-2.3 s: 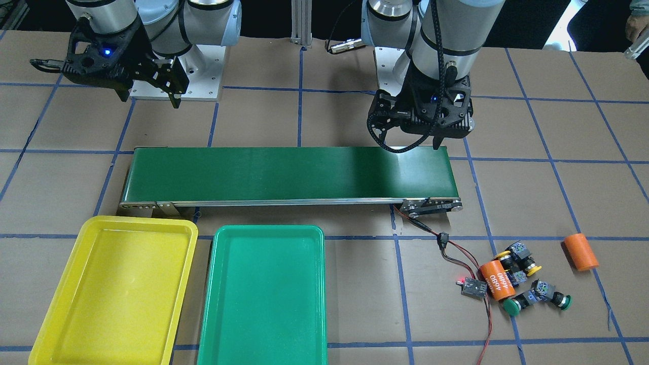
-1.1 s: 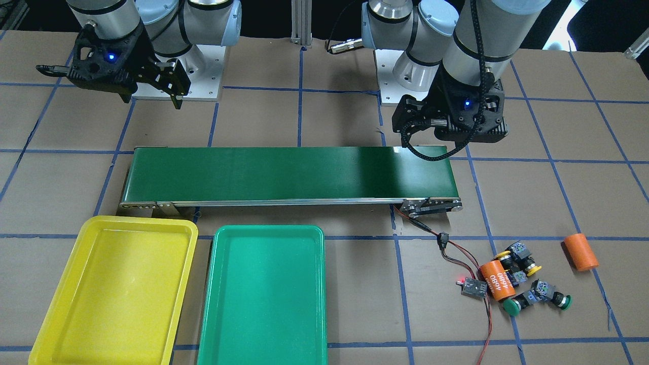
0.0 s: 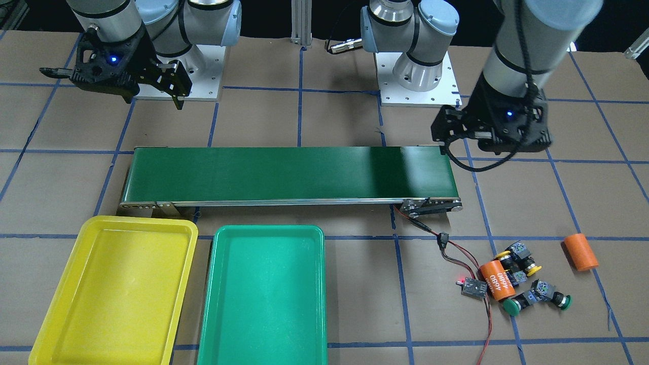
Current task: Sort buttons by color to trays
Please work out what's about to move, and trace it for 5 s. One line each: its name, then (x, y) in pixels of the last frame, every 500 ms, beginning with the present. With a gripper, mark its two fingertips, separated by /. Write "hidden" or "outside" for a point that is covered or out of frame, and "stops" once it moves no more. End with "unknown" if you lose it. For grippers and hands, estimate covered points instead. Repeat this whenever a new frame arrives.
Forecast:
plain orange cylinder: (580, 251) (580, 251) (580, 251) (580, 251) (583, 245) (560, 230) (492, 197) (443, 165) (429, 167) (417, 174) (409, 176)
robot's left gripper: (497, 153)/(448, 153) (607, 201)/(561, 201) (620, 260)/(580, 256) (603, 265)/(568, 261) (587, 260)/(569, 258) (579, 240)/(559, 237) (495, 204)/(476, 194) (448, 175)/(438, 159) (430, 179)/(425, 162) (427, 181)/(419, 153) (481, 200)/(455, 169)

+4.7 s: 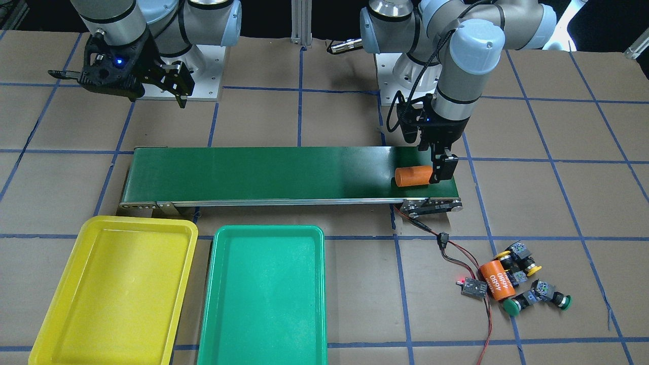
plain orange cylinder: (413, 176) (407, 176) (402, 176) (395, 175) (387, 175) (380, 175) (373, 176) (366, 176) (360, 176) (353, 176) (347, 176)
yellow push button: (524, 258) (524, 258) (524, 258) (524, 257) (523, 257) (520, 255) (491, 224) (462, 193) (433, 164) (423, 170) (413, 176)
robot's left gripper: (434, 182)/(423, 153) (507, 215)/(473, 185) (553, 259)/(513, 232) (554, 269)/(525, 239) (539, 269)/(514, 239) (529, 269)/(508, 244) (534, 244)/(509, 221) (502, 183)/(473, 171) (447, 165)/(418, 159) (437, 168)/(407, 166) (469, 181)/(431, 179)
robot's right gripper: (182, 105)/(138, 99) (182, 105)/(137, 99) (183, 105)/(138, 99) (182, 104)/(137, 98) (177, 104)/(132, 97) (173, 105)/(127, 98) stops

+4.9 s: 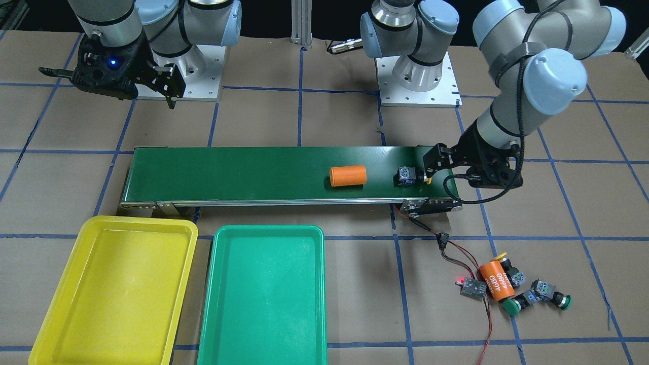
plain orange cylinder: (348, 176) (340, 176) (333, 176) (326, 176) (319, 176) (312, 176) (304, 176) (297, 176) (290, 176) (283, 176) (276, 176)
yellow push button: (414, 176) (407, 176) (400, 176) (393, 176) (386, 176) (379, 176) (372, 177) (365, 177) (358, 177) (352, 177) (346, 177)
green push button: (552, 294) (552, 294) (552, 294) (555, 296) (560, 298) (566, 301) (561, 298) (556, 296) (554, 290) (559, 277) (522, 233)
robot's left gripper: (463, 176)/(427, 175) (514, 241)/(474, 230) (534, 287)/(501, 258) (569, 303)/(536, 273) (566, 300)/(531, 277) (576, 306)/(539, 283) (582, 304)/(544, 282) (572, 302)/(536, 280) (563, 301)/(530, 279) (567, 285)/(538, 265) (524, 219)/(495, 207)
robot's right gripper: (172, 106)/(126, 98) (172, 106)/(126, 97) (171, 109)/(125, 101) (168, 115)/(121, 107) (168, 116)/(121, 108) (169, 115)/(121, 107) (171, 115)/(124, 108) (197, 113)/(153, 111) (219, 109)/(176, 110) (223, 108)/(181, 109) (209, 111)/(165, 109)

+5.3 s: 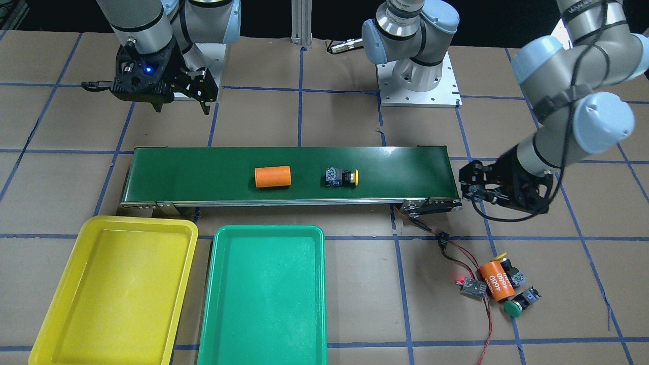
plain orange cylinder: (272, 176) (263, 176) (255, 177) (249, 177) (242, 177) (236, 177) (228, 177) (220, 177) (213, 177) (207, 177) (200, 177)
yellow push button: (342, 177) (332, 177) (324, 177) (318, 177) (312, 177) (306, 177) (298, 178) (291, 178) (285, 178) (278, 178) (272, 178)
green push button: (483, 193) (420, 177) (406, 176) (398, 176) (392, 176) (387, 176) (380, 176) (372, 176) (366, 176) (359, 176) (353, 176)
robot's left gripper: (465, 178)/(437, 175) (423, 170)/(397, 173) (431, 177)/(396, 176) (493, 223)/(455, 214) (531, 281)/(494, 260) (517, 294)/(489, 263) (508, 295)/(484, 261) (507, 290)/(484, 256) (516, 288)/(492, 254) (515, 290)/(494, 255) (509, 290)/(490, 255)
robot's right gripper: (204, 112)/(161, 108) (202, 117)/(166, 101) (201, 120)/(168, 101) (199, 121)/(171, 98) (197, 123)/(181, 93) (210, 124)/(199, 93) (212, 124)/(207, 91) (213, 135)/(210, 102) (230, 154)/(225, 121) (254, 176)/(247, 144) (260, 186)/(253, 155)

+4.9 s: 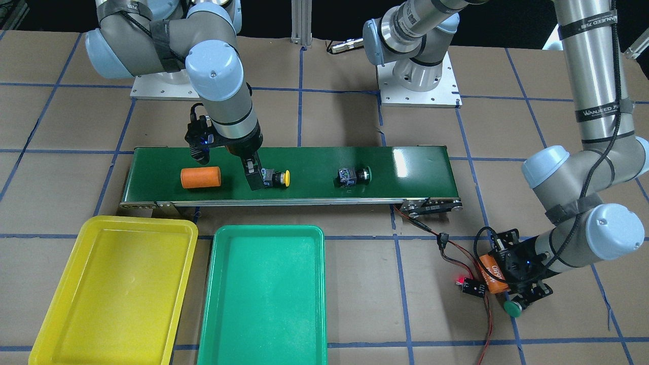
plain orange cylinder: (201, 177) (194, 178) (187, 178) (180, 178) (173, 178) (166, 178) (158, 178) (151, 178) (144, 178) (132, 183) (119, 189)
yellow push button: (273, 178) (266, 178) (259, 178) (252, 178) (209, 205) (166, 233) (132, 256) (126, 266) (119, 277) stops
green push button: (354, 176) (348, 176) (341, 176) (335, 176) (328, 176) (321, 176) (315, 176) (308, 176) (301, 176) (294, 177) (288, 177)
orange cylinder with white numbers: (493, 274) (493, 274) (493, 274) (493, 274) (482, 249) (472, 223) (457, 201) (431, 190) (405, 178) (394, 174) (388, 171)
robot's left gripper: (510, 290)/(491, 255) (511, 290)/(492, 254) (510, 288)/(490, 252) (506, 289)/(487, 254) (504, 286)/(484, 253) (504, 244)/(472, 225) (461, 190)/(427, 186) (421, 162)/(390, 164) (423, 173)/(389, 174) (470, 184)/(432, 184) (524, 250)/(488, 248)
robot's right gripper: (260, 186)/(253, 154) (259, 190)/(253, 160) (256, 187)/(250, 158) (249, 187)/(245, 173) (222, 209)/(219, 194) (168, 240)/(165, 224) (128, 270)/(125, 254) (112, 279)/(109, 262) (111, 277)/(103, 242) (140, 235)/(126, 202) (174, 179)/(157, 147)

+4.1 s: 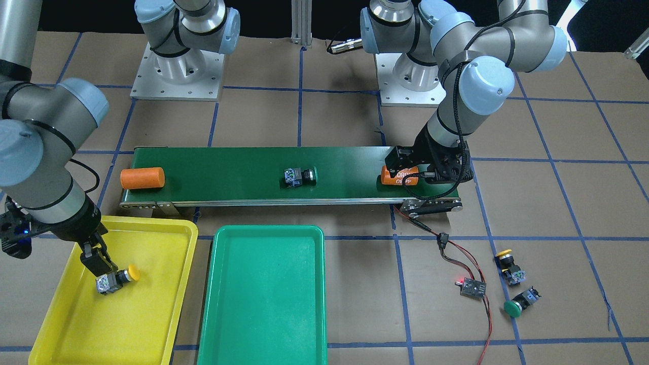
plain orange cylinder: (142, 178) (129, 184) (116, 190) (104, 196) (83, 178) (62, 160) (50, 148) (46, 142) (43, 136) stops
green push button: (299, 176) (293, 177) (286, 177) (280, 177) (273, 177) (267, 177) (260, 178) (254, 178) (247, 181) (249, 225) (248, 265)
orange cylinder with white numbers: (400, 175) (393, 173) (386, 171) (379, 168) (373, 169) (367, 169) (361, 169) (354, 169) (348, 169) (342, 169) (336, 169)
yellow push button: (510, 267) (509, 267) (508, 267) (507, 267) (500, 253) (493, 238) (474, 217) (444, 191) (414, 165) (406, 165) (398, 165)
robot's left gripper: (427, 173)/(393, 175) (486, 196)/(449, 195) (527, 261)/(491, 260) (532, 283)/(498, 282) (532, 283)/(503, 283) (512, 270)/(500, 270) (483, 226)/(471, 227) (433, 190)/(420, 191) (429, 180)/(418, 184) (423, 176)/(413, 183) (412, 170)/(404, 178)
robot's right gripper: (113, 270)/(104, 235) (152, 222)/(136, 190) (184, 174)/(167, 142) (228, 171)/(213, 140) (246, 173)/(233, 143) (251, 180)/(239, 151) (253, 189)/(241, 160) (253, 186)/(243, 165) (245, 191)/(238, 178) (244, 246)/(237, 231) (242, 279)/(236, 263)

